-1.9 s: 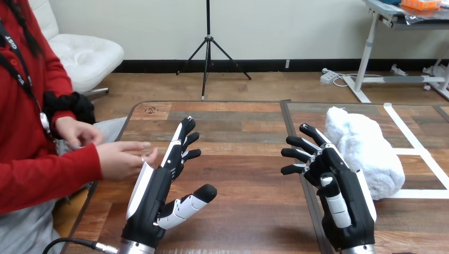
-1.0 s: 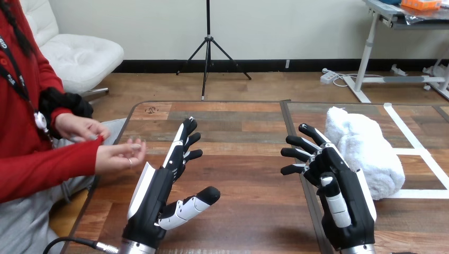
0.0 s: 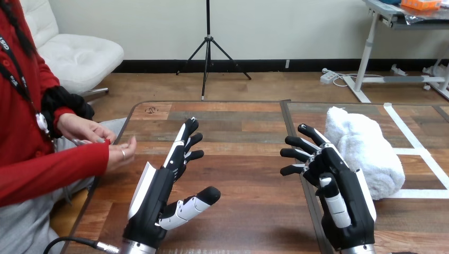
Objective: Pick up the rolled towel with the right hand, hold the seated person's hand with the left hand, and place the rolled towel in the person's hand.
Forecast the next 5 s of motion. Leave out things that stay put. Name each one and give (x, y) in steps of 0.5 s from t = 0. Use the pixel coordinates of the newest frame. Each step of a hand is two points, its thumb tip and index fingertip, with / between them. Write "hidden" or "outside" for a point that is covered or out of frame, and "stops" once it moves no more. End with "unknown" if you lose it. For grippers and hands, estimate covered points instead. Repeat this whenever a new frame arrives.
right robot hand: (323, 178)/(300, 128) (319, 181)/(299, 123) (314, 183)/(299, 119) (312, 182)/(302, 112) (324, 161)/(324, 90) (345, 132)/(355, 56) (367, 105)/(387, 24) (369, 79)/(406, 9) (370, 53)/(420, 3) (366, 54)/(418, 14) (360, 60)/(413, 30)
human hand on the left: (102, 142)/(113, 140) (122, 134)/(130, 135) (142, 126)/(147, 130) (162, 121)/(164, 127) (174, 126)/(173, 134) (175, 130)/(173, 138) stops
human hand on the right: (129, 144)/(134, 138) (140, 147)/(144, 148) (150, 150)/(154, 157) (161, 154)/(163, 166) (167, 160)/(165, 171) (167, 162)/(164, 172) stops

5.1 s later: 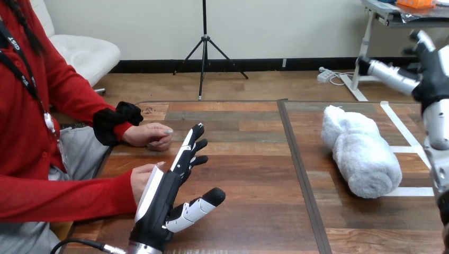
left robot hand: (222, 192)/(201, 124) (222, 193)/(201, 124) (222, 193)/(201, 125) (224, 195)/(205, 126) (224, 196)/(205, 126) (226, 196)/(206, 124) (225, 199)/(206, 126) (224, 200)/(206, 127) (224, 201)/(206, 125) (222, 203)/(204, 125) (220, 206)/(204, 125)
right robot hand: (359, 62)/(412, 34) (349, 88)/(393, 67) (347, 114)/(387, 102) (347, 124)/(381, 120) (345, 123)/(379, 120) (341, 123)/(376, 121) (338, 124)/(373, 123) (332, 128)/(371, 123) (326, 136)/(368, 124) (322, 145)/(367, 128) (322, 153)/(368, 131)

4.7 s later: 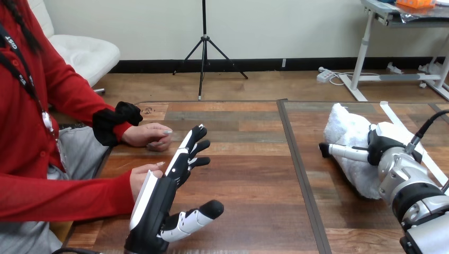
rolled white towel: (364, 152) (365, 153) (365, 153) (363, 154) (356, 157) (349, 159) (340, 161) (327, 163) (304, 161) (287, 157) (279, 147)
left robot hand: (220, 205)/(203, 126) (220, 206)/(204, 125) (219, 207)/(204, 123) (215, 208)/(201, 123) (210, 208)/(198, 123) (209, 209)/(198, 123) (209, 210)/(199, 124) (208, 211)/(201, 125) (208, 211)/(201, 125) (209, 212)/(202, 126) (209, 215)/(207, 134)
right robot hand: (321, 148)/(368, 130) (323, 156)/(369, 132) (324, 162)/(370, 133) (329, 170)/(369, 134) (331, 174)/(363, 135) (329, 172)/(358, 137) (319, 169)/(349, 139) (307, 168)/(337, 142) (288, 165)/(318, 145) (274, 161)/(302, 142) (269, 154)/(297, 132)

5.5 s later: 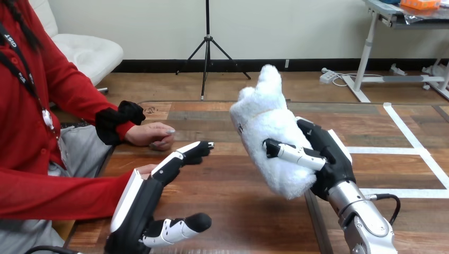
rolled white towel: (274, 135) (271, 134) (267, 143) (266, 148) (265, 143) (266, 141) (268, 138) (269, 134) (270, 130) (273, 126) (278, 123)
left robot hand: (208, 219)/(213, 145) (211, 227)/(207, 146) (206, 230)/(189, 141) (180, 219)/(155, 132) (158, 207)/(128, 117) (150, 206)/(122, 116) (143, 207)/(117, 117) (140, 212)/(118, 127) (137, 217)/(119, 138) (135, 222)/(119, 148) (134, 223)/(119, 154)
right robot hand: (266, 145)/(294, 120) (264, 147)/(292, 118) (259, 156)/(287, 127) (257, 162)/(286, 132) (255, 158)/(284, 125) (256, 157)/(286, 122) (258, 155)/(288, 118) (260, 153)/(291, 114) (263, 151)/(294, 109) (266, 149)/(298, 105) (272, 148)/(304, 100)
human hand on the right: (167, 166)/(164, 175) (167, 166)/(164, 175) (167, 166)/(164, 176) (168, 166)/(165, 177) (168, 168)/(166, 179) (169, 169)/(166, 180) (169, 171)/(166, 181) (170, 172)/(167, 182) (171, 174)/(167, 183) stops

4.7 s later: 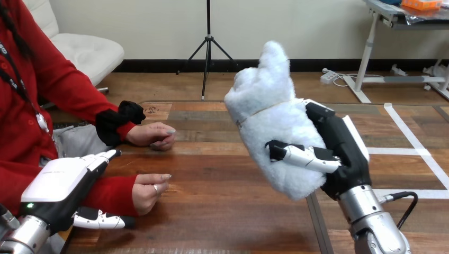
rolled white towel: (276, 124) (280, 121) (284, 119) (286, 122) (287, 118) (288, 119) (289, 121) stops
left robot hand: (135, 223)/(120, 152) (133, 222)/(118, 155) (131, 222)/(117, 161) (133, 223)/(120, 172) (134, 222)/(124, 173) (134, 220)/(126, 174) (135, 219)/(128, 174) (135, 218)/(130, 175) (135, 216)/(130, 174) (134, 215)/(130, 174) (131, 212)/(128, 174)
right robot hand: (269, 149)/(301, 102) (274, 147)/(306, 99) (279, 148)/(310, 98) (281, 150)/(314, 100) (282, 149)/(315, 97) (284, 150)/(317, 99) (285, 151)/(318, 101) (287, 151)/(319, 102) (288, 150)/(320, 102) stops
human hand on the right: (170, 176)/(168, 185) (170, 178)/(166, 187) (169, 179)/(166, 188) (169, 182)/(165, 191) (171, 188)/(167, 197) (174, 190)/(170, 198) (178, 192)/(172, 199) (181, 194)/(175, 201) (185, 196)/(177, 202) (188, 198)/(180, 203) (190, 196)/(181, 202)

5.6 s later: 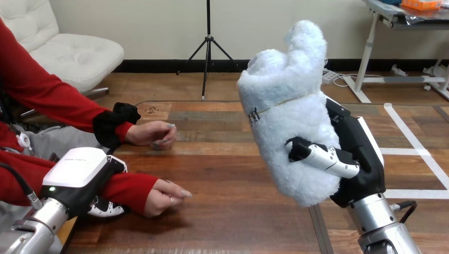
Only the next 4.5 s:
rolled white towel: (292, 117) (290, 119) (288, 121) (283, 130) (274, 141) (261, 152) (253, 158) (248, 160) (243, 169) (228, 182)
left robot hand: (128, 210)/(126, 175) (129, 211)/(127, 175) (129, 211)/(127, 176) (130, 213)/(128, 178) (133, 218)/(132, 180) (140, 211)/(140, 173) (146, 204)/(148, 165) (149, 202)/(152, 163) (151, 202)/(154, 162) (152, 203)/(159, 161)
right robot hand: (290, 147)/(321, 98) (288, 148)/(319, 100) (286, 149)/(317, 102) (281, 156)/(310, 111) (271, 164)/(299, 119) (254, 173)/(284, 131) (246, 176)/(274, 137) (242, 178)/(269, 139) (236, 185)/(263, 148) (219, 198)/(246, 156)
human hand on the right: (192, 194)/(183, 201) (192, 192)/(184, 199) (193, 189)/(184, 197) (194, 187)/(187, 196) (195, 196)/(189, 206) (202, 191)/(199, 202) (203, 182)/(210, 196) (201, 178)/(215, 195) (205, 178)/(217, 194) (201, 182)/(216, 194)

